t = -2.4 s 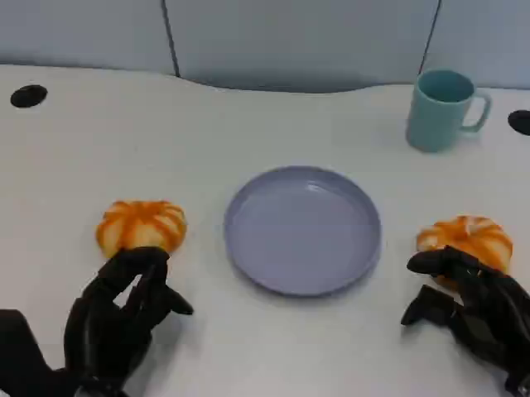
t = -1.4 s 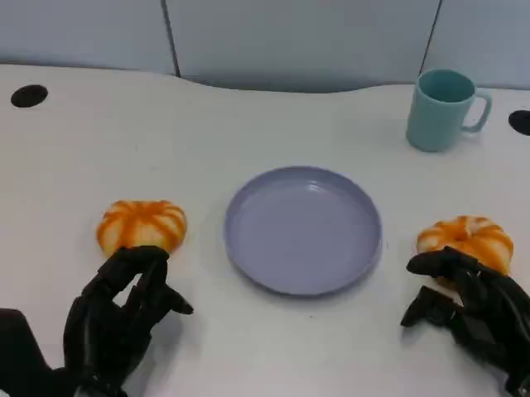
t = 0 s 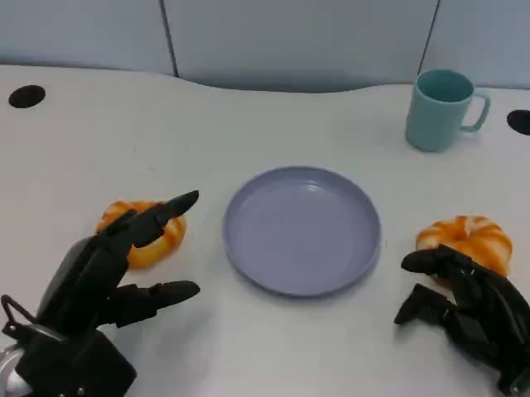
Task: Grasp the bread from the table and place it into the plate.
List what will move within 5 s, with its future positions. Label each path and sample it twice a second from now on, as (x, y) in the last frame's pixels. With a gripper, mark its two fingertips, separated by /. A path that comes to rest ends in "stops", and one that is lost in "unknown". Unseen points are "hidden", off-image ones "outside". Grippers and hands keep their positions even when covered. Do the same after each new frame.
orange-striped ring bread: (142, 232) (142, 232) (142, 232) (145, 229) (150, 228) (156, 228) (157, 229) (155, 217) (173, 183) (243, 172) (248, 178)
left gripper: (199, 289)/(197, 194) (168, 286)/(187, 187) (142, 270)/(159, 183) (136, 257)/(146, 188) (139, 253)/(150, 195) (146, 252)/(161, 201) (145, 255)/(162, 208) (144, 251)/(155, 198) (167, 223)/(174, 165) (228, 213)/(247, 153) (233, 220)/(253, 159)
right gripper: (396, 322)/(402, 264) (394, 323)/(400, 265) (393, 325)/(400, 267) (395, 328)/(401, 270) (398, 332)/(404, 273) (401, 337)/(408, 278) (405, 342)/(411, 282) (405, 340)/(411, 280) (403, 335)/(410, 276) stops

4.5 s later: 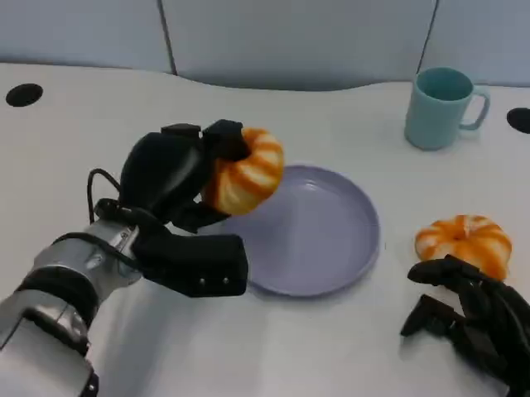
orange-striped ring bread: (243, 172) (248, 178) (314, 205) (307, 206) (314, 182) (320, 177) (308, 192) (299, 206) (296, 209) stops
left gripper: (228, 213)/(247, 153) (233, 220)/(253, 159) (290, 230)/(320, 189) (282, 231)/(315, 190) (277, 232)/(319, 175) (278, 232)/(324, 169) (280, 229)/(313, 186) (286, 226)/(305, 196) (299, 216)/(318, 159) (282, 200)/(291, 142) (236, 212)/(219, 159)
right gripper: (402, 334)/(408, 275) (403, 333)/(410, 275) (393, 334)/(401, 275) (392, 335)/(399, 275) (392, 335)/(397, 275) (391, 335)/(397, 275) (391, 335)/(397, 275) (391, 335)/(397, 275) (391, 334)/(397, 275) (391, 332)/(398, 273) (393, 330)/(402, 272)

